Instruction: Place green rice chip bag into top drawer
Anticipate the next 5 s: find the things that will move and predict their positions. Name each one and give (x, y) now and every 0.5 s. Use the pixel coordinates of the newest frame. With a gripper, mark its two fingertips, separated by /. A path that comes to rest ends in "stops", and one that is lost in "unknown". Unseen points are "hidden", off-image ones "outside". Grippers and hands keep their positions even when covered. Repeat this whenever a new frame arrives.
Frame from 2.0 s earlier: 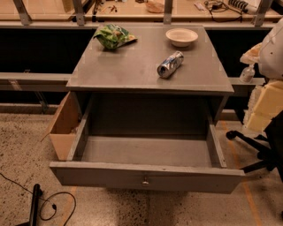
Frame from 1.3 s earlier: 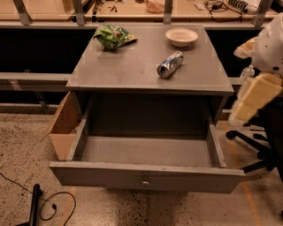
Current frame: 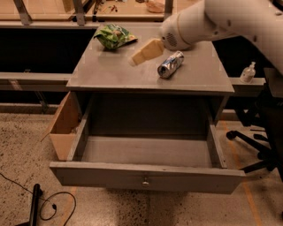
robot gripper: (131, 63)/(163, 28) (127, 53)/(161, 24) (127, 48)/(160, 24) (126, 39)/(157, 22) (120, 38)/(146, 24) (112, 38)/(135, 26) (103, 32)/(126, 21) (98, 36)/(120, 25) (98, 38)/(115, 27) (101, 38)/(112, 30) (104, 38)/(109, 33)

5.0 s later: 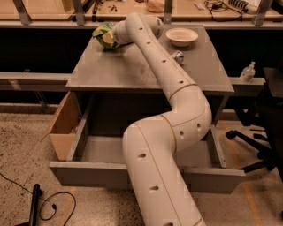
green rice chip bag: (111, 36) (115, 31) (120, 26) (121, 15) (123, 3) hidden hidden hidden (109, 35) (106, 86) (113, 116)
robot gripper: (104, 38)/(109, 33) (109, 30)/(114, 26) (115, 23)/(119, 19) outside outside outside outside outside (99, 9)/(105, 4) (97, 66)/(104, 53) (105, 100)/(111, 87)

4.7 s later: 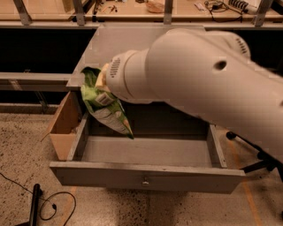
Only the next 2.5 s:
green rice chip bag: (105, 102) (117, 123) (121, 129) (124, 128) (129, 136) (130, 144)
robot gripper: (96, 85)/(104, 70) (109, 107)/(114, 96) (113, 115)/(119, 106) (115, 113)/(121, 104) (113, 103)/(131, 100) (110, 96)/(139, 98)

